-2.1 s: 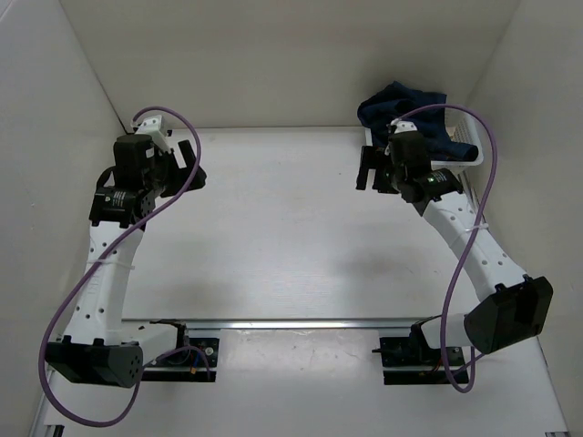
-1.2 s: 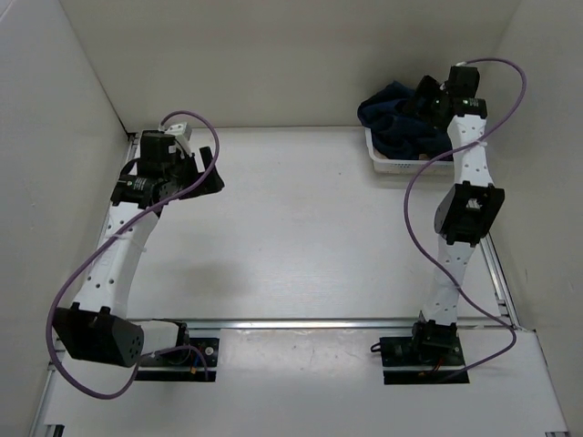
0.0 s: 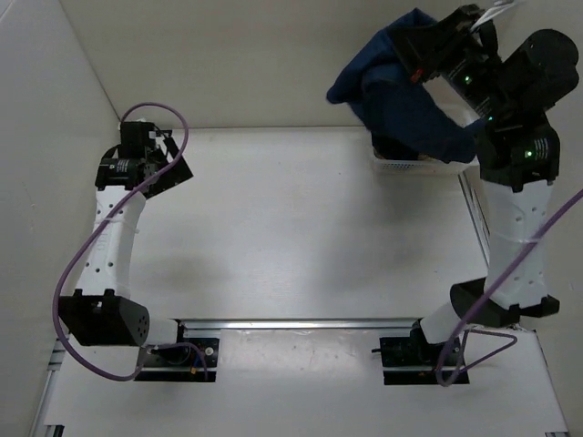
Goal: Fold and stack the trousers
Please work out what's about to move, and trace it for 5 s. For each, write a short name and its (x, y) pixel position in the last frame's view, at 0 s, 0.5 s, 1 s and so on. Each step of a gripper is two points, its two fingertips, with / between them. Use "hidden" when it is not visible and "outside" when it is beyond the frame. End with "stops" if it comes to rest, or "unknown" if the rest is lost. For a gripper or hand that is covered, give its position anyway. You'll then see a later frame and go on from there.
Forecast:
dark blue jeans: (405, 96) (360, 207) (359, 211) (357, 199) (345, 175) (328, 199) (328, 211) (328, 211) (328, 211) (337, 187) (346, 188)
robot's left gripper: (158, 190)/(187, 176) (154, 189)/(182, 173) (239, 250)/(267, 246) (260, 243)/(260, 243) (199, 114)/(199, 114) (167, 224)/(184, 205) (166, 221)/(179, 209) (172, 216)/(189, 207) (182, 225)/(183, 224) (179, 186)/(179, 186) (158, 156)/(158, 156)
robot's right gripper: (387, 29)/(387, 29) (319, 192)/(339, 192) (398, 237)/(420, 258) (405, 250)/(408, 255) (428, 137)/(428, 137) (413, 259)/(413, 259) (420, 249)/(420, 249) (418, 250)/(418, 250) (418, 248)/(418, 248) (429, 218)/(429, 218) (449, 192)/(449, 192)

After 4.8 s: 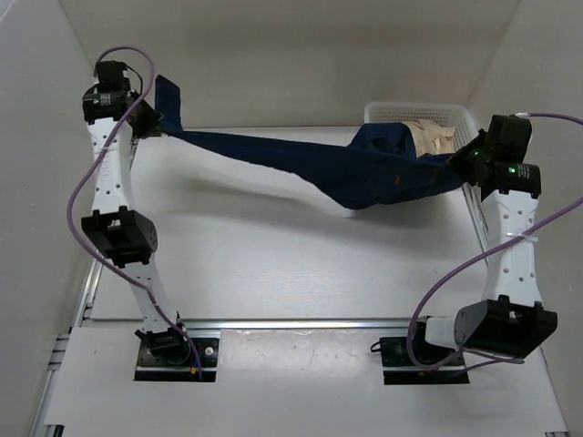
dark blue jeans: (346, 162) (345, 217) (344, 237) (344, 237) (344, 237) (339, 230) (341, 226) (334, 231) (333, 231) (333, 231) (326, 231)
robot's left gripper: (161, 129)/(161, 129) (153, 244)/(170, 224) (140, 201)/(140, 200) (168, 266)/(185, 248) (172, 277)/(186, 263) (170, 221)/(170, 221) (156, 203)/(157, 202) (154, 215)/(154, 215) (203, 238)/(221, 236) (199, 248)/(209, 246) (158, 223)/(159, 222)
robot's right gripper: (449, 163)/(449, 163) (431, 250)/(450, 274) (430, 228)/(438, 237) (416, 232)/(428, 245) stops

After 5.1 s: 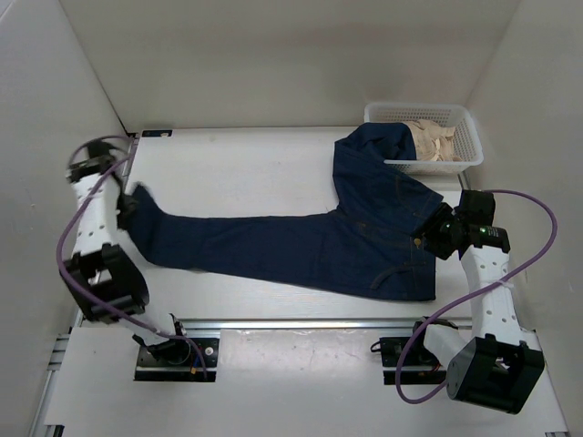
dark blue jeans: (324, 231) (317, 231) (317, 232) (315, 234) (315, 234) (315, 234) (310, 235) (291, 237) stops
robot's left gripper: (125, 228)/(131, 222) (160, 210)/(162, 208) (251, 235)/(251, 235) (244, 266)/(244, 266) (255, 203)/(267, 201) (248, 227)/(260, 225) (246, 230)/(258, 228) (169, 198)/(187, 185) (207, 208)/(217, 204) (218, 212)/(231, 207) (222, 205)/(222, 205)
robot's right gripper: (413, 234)/(426, 246) (414, 236)/(420, 242) (367, 248)/(367, 248) (374, 272)/(375, 272) (394, 140)/(418, 154) (385, 137)/(396, 144) (374, 120)/(374, 120) (282, 133)/(305, 127) (390, 196)/(390, 196) (407, 209)/(423, 222) (407, 205)/(416, 211)

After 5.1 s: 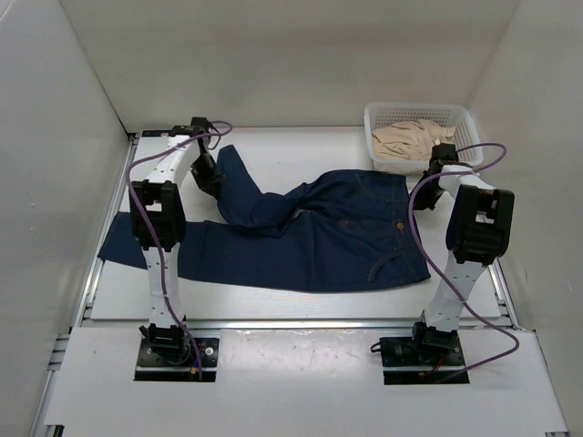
dark blue jeans: (290, 237) (289, 239) (293, 248) (289, 248) (289, 247) (289, 246) (289, 245) (287, 244) (279, 241) stops
robot's left gripper: (218, 197)/(218, 197) (198, 175)/(198, 175) (181, 165)/(181, 165) (185, 182)/(185, 182) (176, 196)/(197, 182) (187, 193)/(199, 183) (178, 188)/(178, 188) (150, 174)/(150, 174) (168, 180)/(170, 179) (201, 206)/(214, 202) (222, 231)/(240, 228)
robot's right gripper: (411, 208)/(412, 208) (420, 209)/(420, 209) (436, 230)/(436, 230) (432, 235)/(432, 235) (430, 231)/(430, 231) (429, 230)/(429, 230) (434, 229)/(434, 229) (444, 228)/(444, 228) (437, 213)/(438, 214) (412, 218)/(412, 218) (412, 203)/(415, 206)

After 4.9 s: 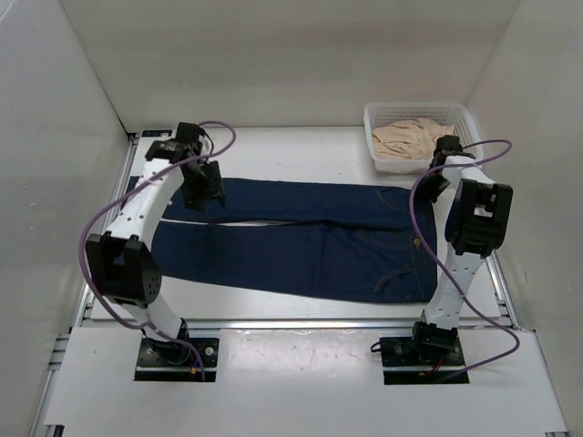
robot's left gripper: (206, 210)/(225, 205) (242, 259)/(259, 257) (242, 278)/(257, 276) (250, 243)/(265, 241) (252, 211)/(263, 209) (257, 204)/(268, 201) (255, 188)/(267, 184) (242, 164)/(265, 156) (240, 255)/(257, 251) (226, 282)/(242, 277) (225, 283)/(241, 278)
robot's right gripper: (415, 201)/(415, 201) (402, 224)/(407, 228) (384, 277)/(389, 280) (389, 263)/(395, 267) (369, 232)/(374, 234) (344, 273)/(349, 274) (353, 289)/(358, 290) (361, 251)/(381, 257) (365, 216)/(365, 216) (335, 210)/(335, 210) (341, 196)/(341, 196)

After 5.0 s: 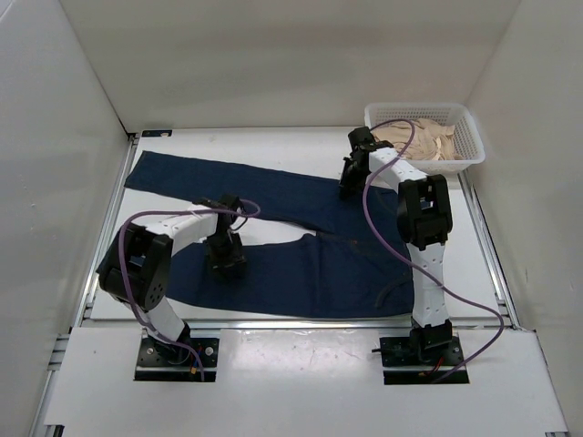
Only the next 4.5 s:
dark blue jeans: (277, 244) (278, 242) (282, 236) (291, 229) (291, 230) (291, 230) (293, 232) (294, 231) (295, 223) (291, 212)
robot's left gripper: (224, 280)/(242, 274) (213, 272)/(230, 265) (233, 243)/(249, 237) (184, 220)/(199, 211) (141, 252)/(154, 236) (146, 236)/(146, 236) (136, 209)/(136, 209) (138, 212)/(138, 212) (126, 190)/(126, 190) (104, 185)/(104, 185)
robot's right gripper: (341, 196)/(341, 196) (319, 204)/(321, 204) (381, 242)/(388, 245) (387, 268)/(397, 273) (377, 264)/(396, 272) (377, 264)/(398, 277) (380, 292)/(395, 307) (385, 298)/(395, 309) (404, 265)/(404, 265) (432, 249)/(432, 249)

